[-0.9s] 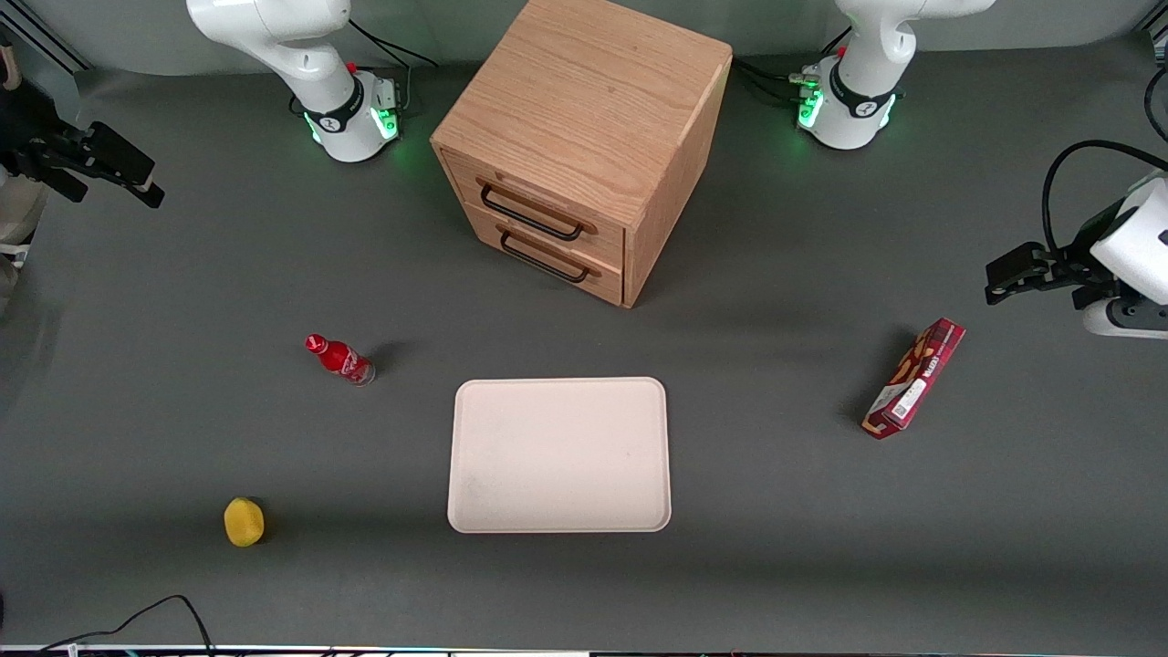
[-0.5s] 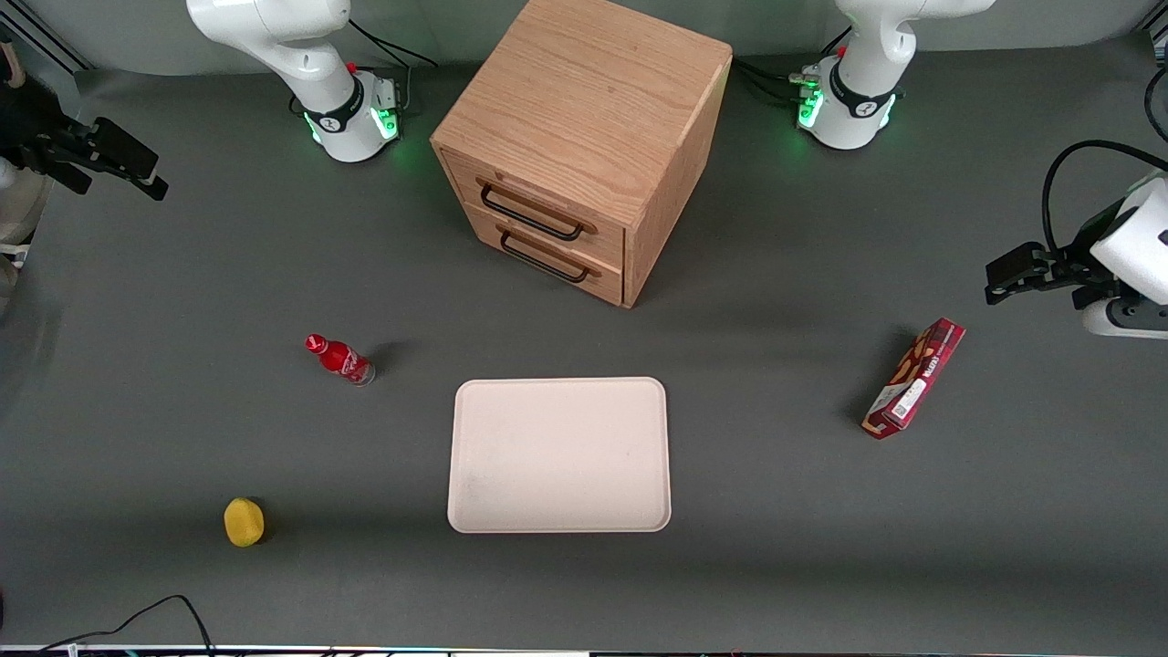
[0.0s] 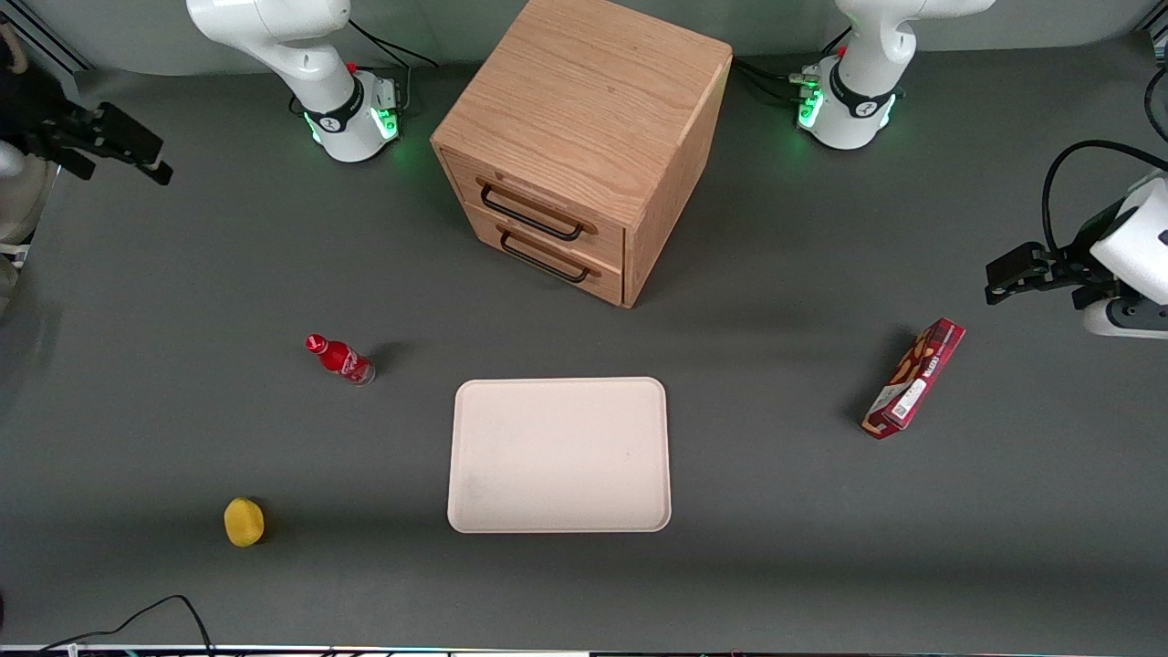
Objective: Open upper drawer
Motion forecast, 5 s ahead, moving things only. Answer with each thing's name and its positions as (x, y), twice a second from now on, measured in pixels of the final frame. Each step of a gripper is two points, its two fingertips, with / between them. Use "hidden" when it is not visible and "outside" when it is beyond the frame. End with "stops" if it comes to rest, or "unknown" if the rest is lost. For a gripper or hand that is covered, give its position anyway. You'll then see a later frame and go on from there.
upper wooden drawer with black handle: (571, 144) (571, 144) (571, 144) (571, 144) (571, 144) (571, 144) (571, 144) (571, 144) (559, 164) (544, 188) (525, 220)
gripper: (98, 175)/(169, 179) (250, 169)/(322, 149) (391, 207)/(441, 157) (461, 250)/(495, 196) (474, 274)/(504, 224) (490, 270)/(520, 221) (509, 266)/(538, 220) (513, 266)/(543, 221) (500, 281)/(531, 237) (472, 315)/(506, 274) (451, 347)/(486, 307)

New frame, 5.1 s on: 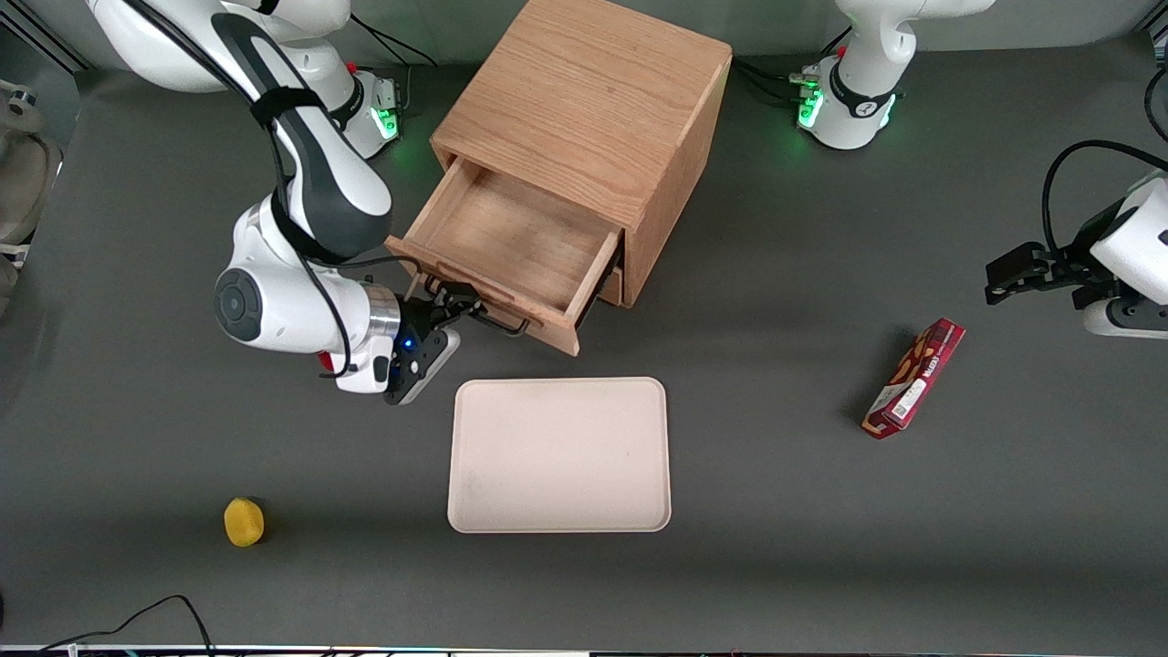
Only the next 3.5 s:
upper wooden drawer with black handle: (522, 224) (506, 254) (494, 272) stops
gripper: (449, 352)/(483, 311) (421, 378)/(456, 338) (404, 400)/(439, 361) (378, 403)/(415, 360) (306, 342)/(357, 291) (93, 205)/(174, 178) (97, 171)/(167, 159) (134, 164)/(197, 166)

